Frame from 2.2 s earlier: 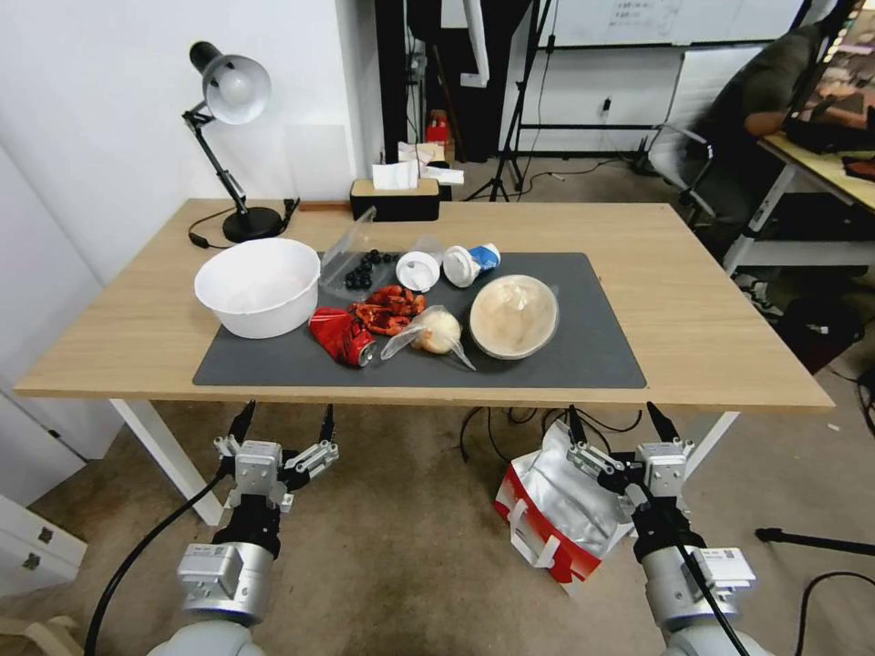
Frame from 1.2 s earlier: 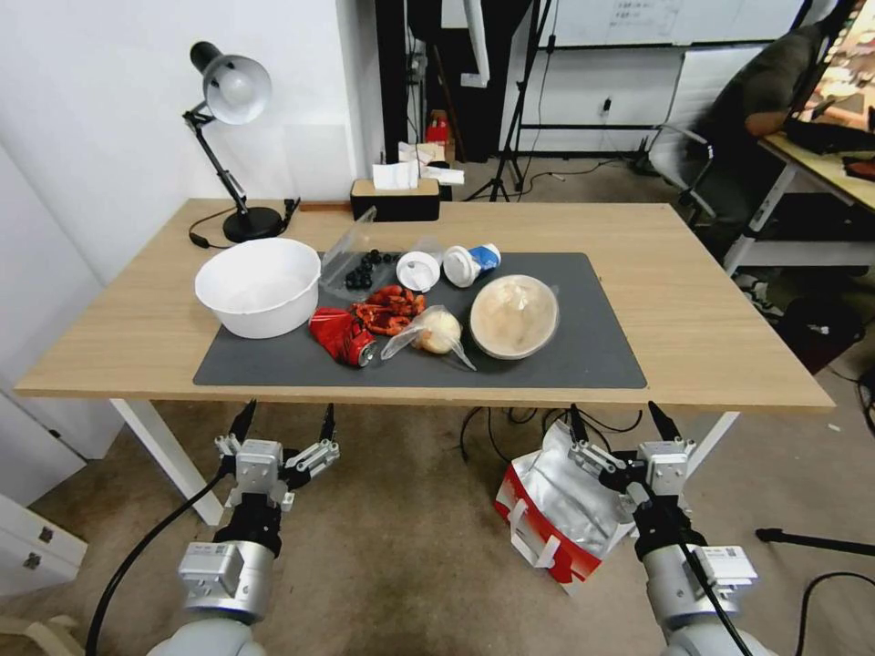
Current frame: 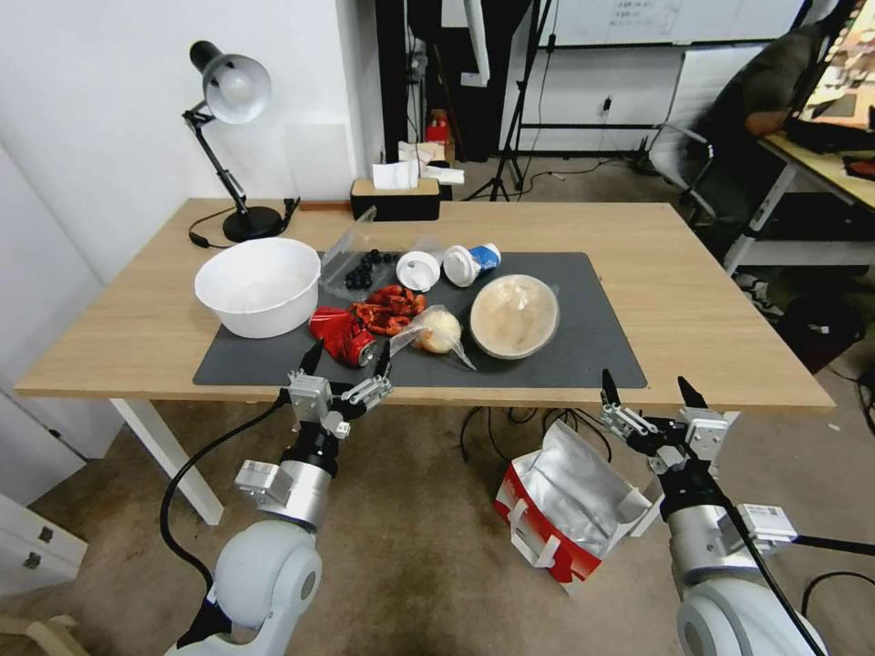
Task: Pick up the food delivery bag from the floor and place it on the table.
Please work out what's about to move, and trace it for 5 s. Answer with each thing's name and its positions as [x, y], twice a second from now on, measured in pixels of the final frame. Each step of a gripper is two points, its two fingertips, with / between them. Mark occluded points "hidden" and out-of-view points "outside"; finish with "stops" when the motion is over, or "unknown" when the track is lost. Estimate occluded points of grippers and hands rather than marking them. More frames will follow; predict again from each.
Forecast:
red and white delivery bag: [570, 503] [570, 503] [570, 503] [571, 500] [571, 497] [572, 493] [573, 490] [574, 487] [576, 483] [579, 479] [582, 475]
robot's left gripper: [324, 340]/[387, 344] [321, 355]/[381, 355] [312, 356]/[371, 352] [311, 356]/[371, 352] [312, 357]/[372, 354] [312, 355]/[372, 354] [308, 358]/[368, 357] [300, 364]/[362, 364] [289, 371]/[352, 372] stops
robot's right gripper: [677, 377]/[604, 371] [667, 376]/[594, 375] [663, 380]/[590, 381] [659, 383]/[586, 384] [656, 385]/[585, 385] [655, 385]/[584, 387] [646, 389]/[576, 392] [644, 390]/[573, 394] [639, 395]/[571, 400] stops

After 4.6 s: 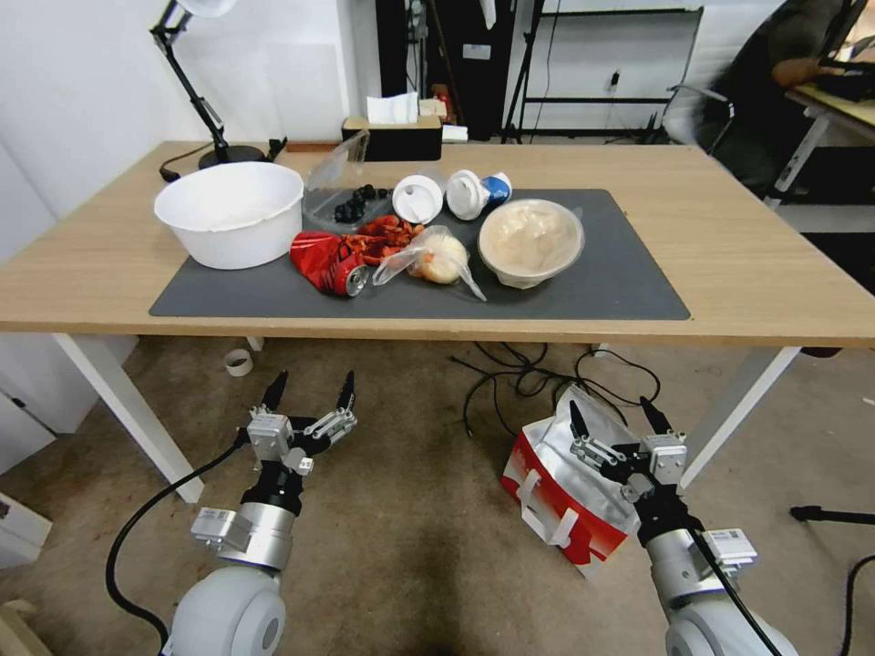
red and white delivery bag: [580, 478] [583, 474] [587, 470] [591, 465] [596, 461] [599, 457] [602, 452] [606, 448] [609, 444] [612, 439] [615, 433]

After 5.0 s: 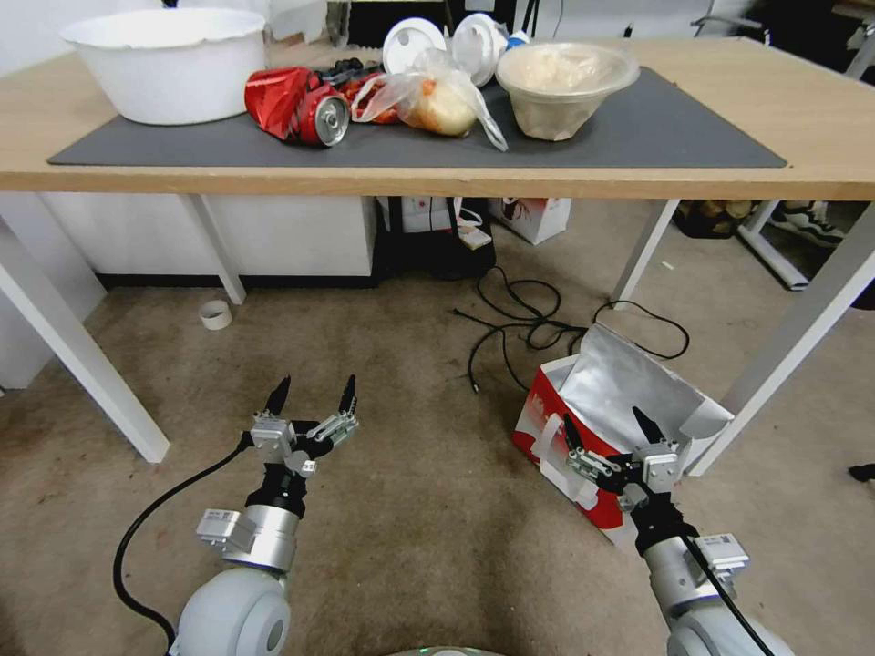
red and white delivery bag: [615, 433] [615, 433] [615, 433] [615, 433] [615, 433] [615, 433] [615, 435] [614, 434] [599, 418] [570, 415] [541, 442]
robot's right gripper: [632, 409]/[565, 416] [653, 379]/[585, 391] [730, 328]/[665, 349] [712, 336]/[657, 360] [666, 344]/[622, 371] [663, 351]/[622, 378] [656, 374]/[626, 393] [643, 382]/[635, 387] [627, 378]/[627, 378] [578, 355]/[578, 355] [546, 382]/[546, 382]

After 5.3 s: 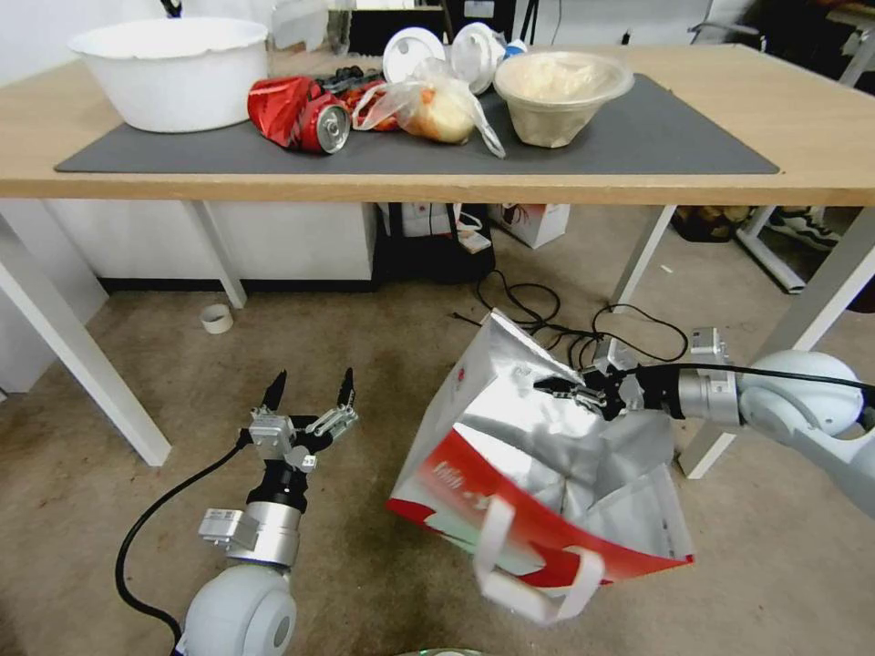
red and white delivery bag: [536, 466] [530, 481] [520, 489] [512, 498] [505, 508] [502, 516] [501, 523] [500, 528] stops
robot's right gripper: [533, 391]/[533, 392] [524, 401]/[524, 401] [514, 411]/[514, 412] [498, 418]/[498, 418] [491, 425]/[491, 426] [490, 430]/[490, 431] [489, 439]/[488, 439] [488, 442]/[488, 442] stops

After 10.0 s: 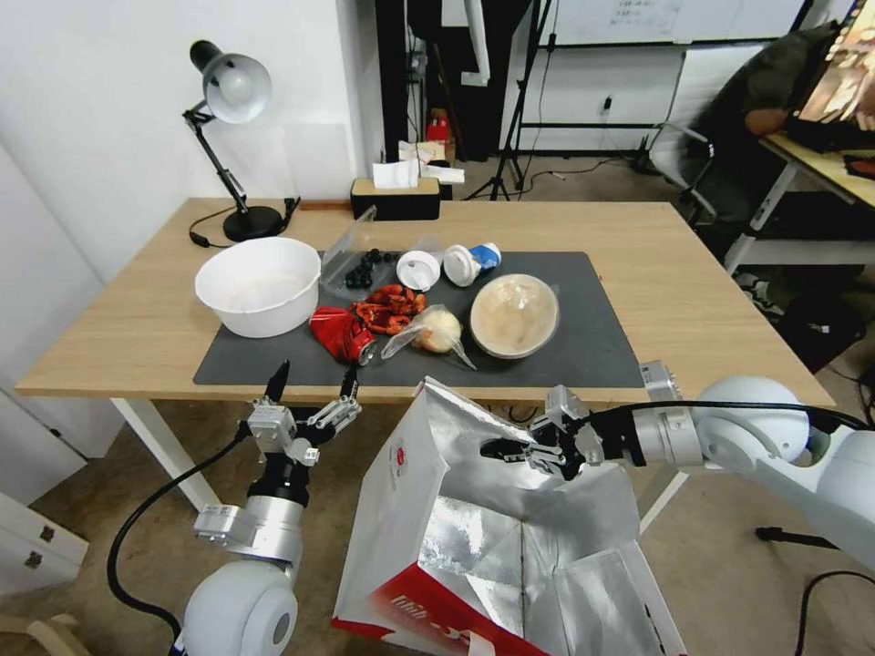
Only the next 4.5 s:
red and white delivery bag: [498, 540] [501, 543] [503, 543] [520, 530] [520, 424] [547, 341] [574, 259] [624, 224] [688, 222] [708, 236]
robot's right gripper: [486, 454]/[486, 455] [488, 456]/[488, 456] [489, 454]/[489, 455] [508, 422]/[508, 422] [539, 304]/[539, 304] [579, 219]/[579, 219] [621, 164]/[621, 164] [755, 132]/[755, 132] [797, 177]/[796, 177] [777, 207]/[777, 207]

